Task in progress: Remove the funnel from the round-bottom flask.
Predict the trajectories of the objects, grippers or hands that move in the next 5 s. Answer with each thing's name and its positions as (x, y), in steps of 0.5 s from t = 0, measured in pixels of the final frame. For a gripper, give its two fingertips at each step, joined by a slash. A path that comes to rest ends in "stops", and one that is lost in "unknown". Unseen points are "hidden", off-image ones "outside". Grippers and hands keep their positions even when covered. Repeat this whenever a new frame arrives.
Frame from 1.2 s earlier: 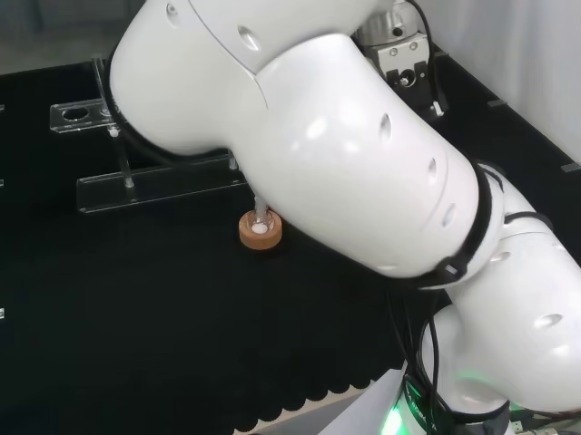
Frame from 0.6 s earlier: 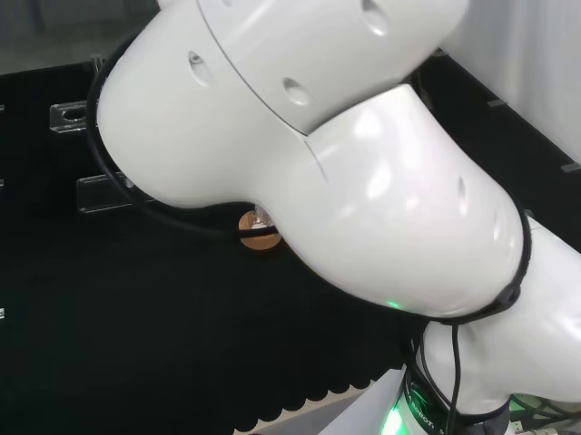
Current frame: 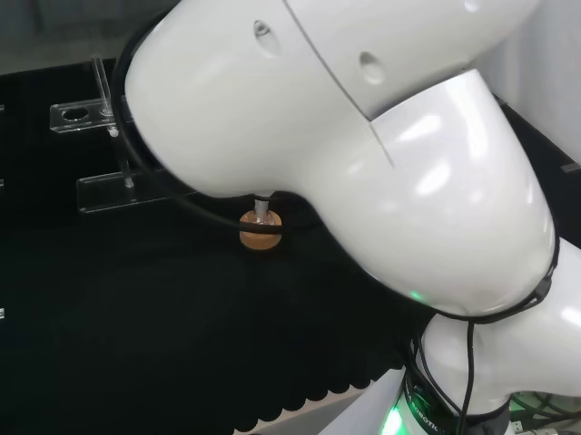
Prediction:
robot gripper: (295, 152)/(352, 148) (282, 162)/(342, 154) (269, 172)/(332, 159) (257, 180)/(322, 164) (251, 185)/(311, 165) (248, 190)/(307, 169) (245, 197)/(303, 175) (245, 203)/(293, 180) (244, 200)/(274, 181) (238, 188)/(259, 175) (224, 174)/(244, 161)

